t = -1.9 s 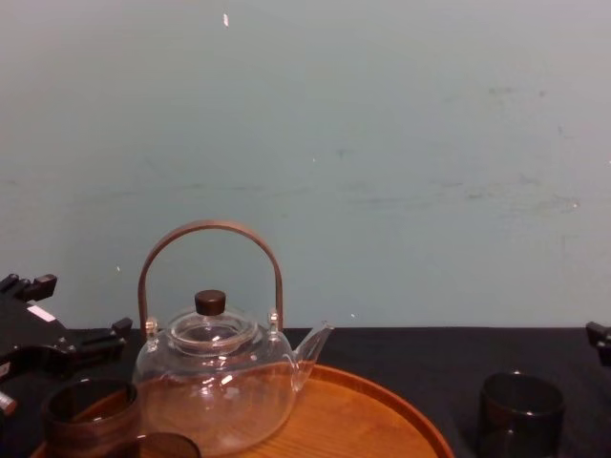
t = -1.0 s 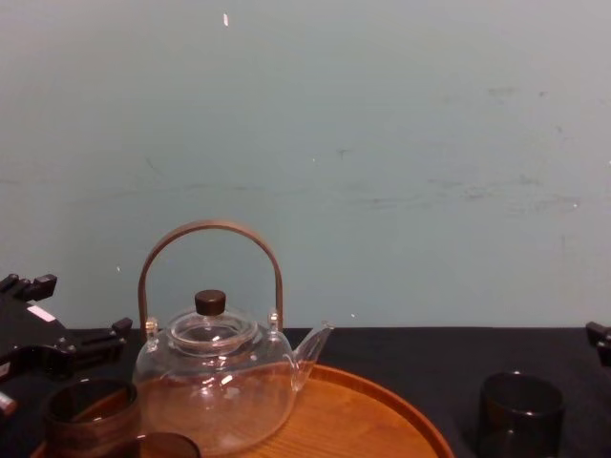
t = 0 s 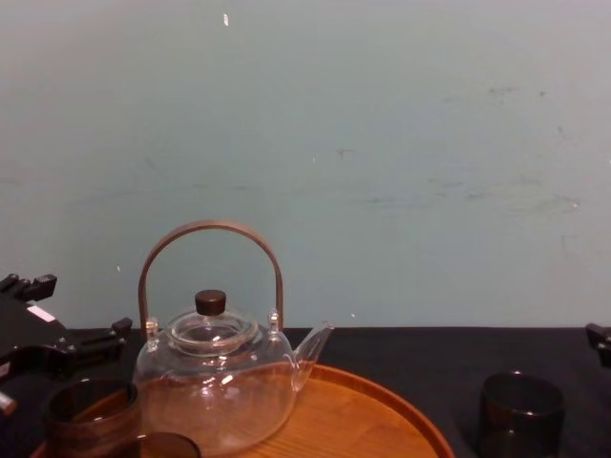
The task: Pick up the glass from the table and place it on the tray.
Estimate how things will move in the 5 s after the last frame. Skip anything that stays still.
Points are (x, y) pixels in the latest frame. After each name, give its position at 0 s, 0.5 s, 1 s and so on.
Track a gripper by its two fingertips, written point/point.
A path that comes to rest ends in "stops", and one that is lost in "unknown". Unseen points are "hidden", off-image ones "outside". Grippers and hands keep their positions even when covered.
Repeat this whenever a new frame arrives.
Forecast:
right gripper: (592, 334)/(609, 292) (607, 342)/(609, 302) (608, 422)/(609, 382) outside outside outside outside outside outside outside outside

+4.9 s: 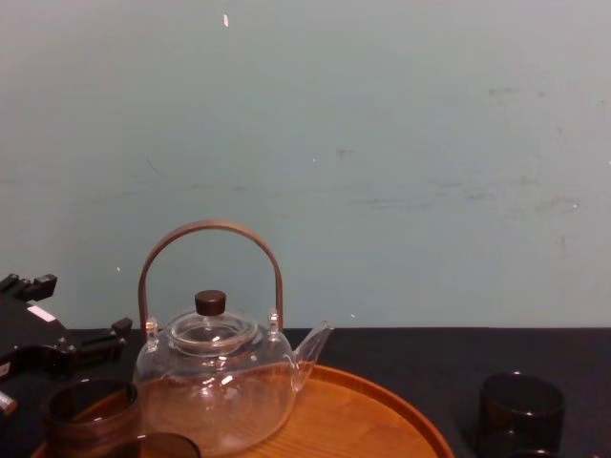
dark tinted glass: (537, 455) (537, 455) (538, 453) (535, 449) (491, 450) (430, 447) (375, 447) (328, 448) (297, 451) (296, 454) hidden
right gripper: outside outside outside (506, 456)/(545, 448) (456, 456)/(499, 452) (394, 456)/(440, 446) (340, 456)/(388, 443) (295, 456)/(343, 446) (267, 456)/(315, 452) (263, 456)/(313, 456) (275, 449)/(330, 421)

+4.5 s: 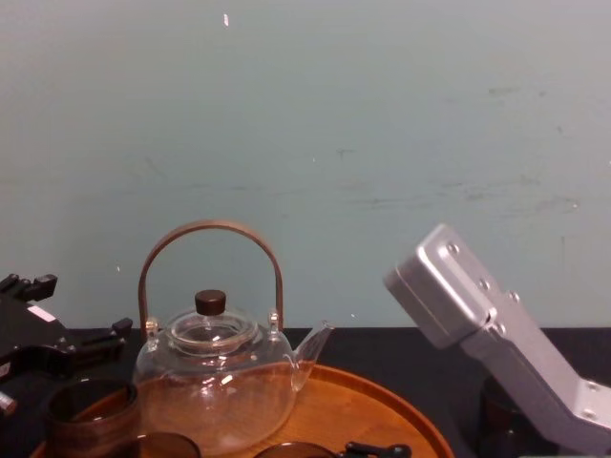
right gripper: (263, 456)/(313, 456) (275, 449)/(330, 421) (288, 440)/(346, 384) (329, 425)/(389, 350) (452, 407)/(504, 345) (543, 408)/(581, 360) (557, 409)/(607, 375) (525, 419)/(584, 386) (506, 418)/(563, 385) (495, 420)/(550, 387) (490, 422)/(544, 390)

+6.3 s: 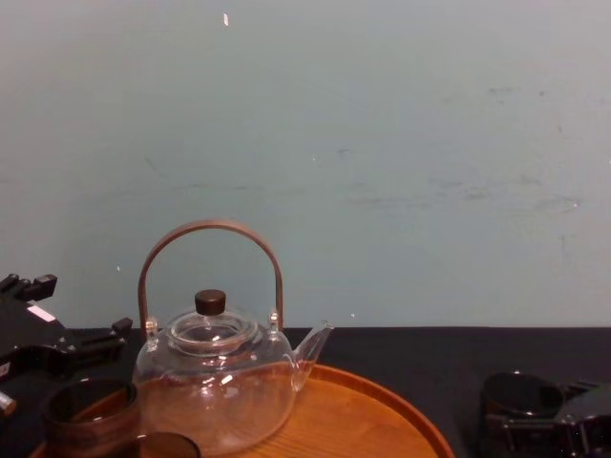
dark tinted glass: (520, 423) (520, 423) (517, 415) (487, 365) (433, 378) (405, 392) (385, 404) (383, 412) (381, 418) (379, 428) (379, 428)
right gripper: (491, 427)/(544, 396) (491, 426)/(543, 396) (493, 415)/(542, 386) (461, 369)/(512, 335) (406, 384)/(456, 344) (378, 399)/(429, 356) (358, 413)/(409, 368) (356, 422)/(407, 377) (355, 422)/(408, 374) (389, 407)/(441, 359) (477, 368)/(518, 325)

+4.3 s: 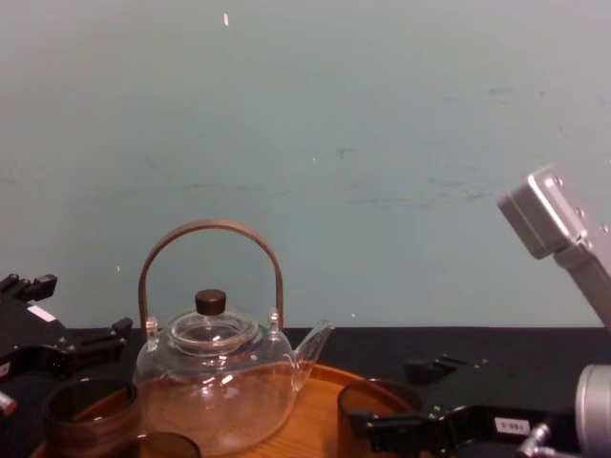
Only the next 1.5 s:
right gripper: (354, 423)/(411, 372) (442, 384)/(488, 338) (529, 345)/(565, 305) (581, 322)/(609, 284)

